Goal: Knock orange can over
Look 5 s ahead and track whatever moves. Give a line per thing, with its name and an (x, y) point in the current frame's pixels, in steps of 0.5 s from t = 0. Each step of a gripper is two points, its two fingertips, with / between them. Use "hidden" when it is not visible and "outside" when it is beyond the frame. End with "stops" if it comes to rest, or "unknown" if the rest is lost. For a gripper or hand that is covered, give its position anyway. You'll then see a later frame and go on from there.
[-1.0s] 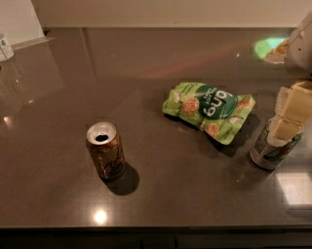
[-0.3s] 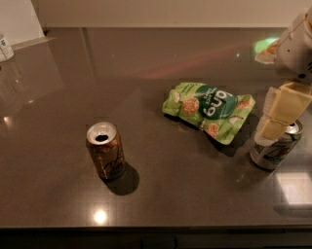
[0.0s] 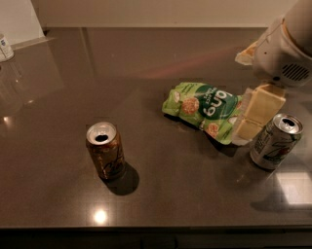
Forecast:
orange soda can: (106, 151) (106, 151) (106, 151) (106, 151) (106, 151) (106, 148) (106, 141) (119, 126) (139, 117) (157, 121) (166, 126)
robot gripper: (238, 142)/(237, 59) (195, 145)/(199, 64) (156, 156)/(161, 77) (131, 170)/(134, 91) (113, 175)/(116, 100) (103, 169)/(106, 110) (102, 154)/(104, 124) (116, 139)/(117, 111) (138, 129)/(136, 104) (157, 135)/(155, 108) (167, 141)/(163, 114)

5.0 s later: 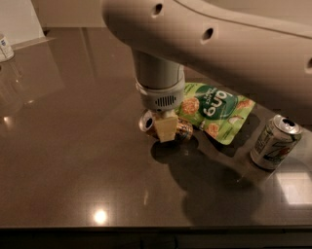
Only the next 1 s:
orange soda can: (166, 126) (162, 131) (158, 136)
robot gripper: (167, 141)/(163, 114) (171, 150)/(164, 101) (175, 160)/(165, 88)

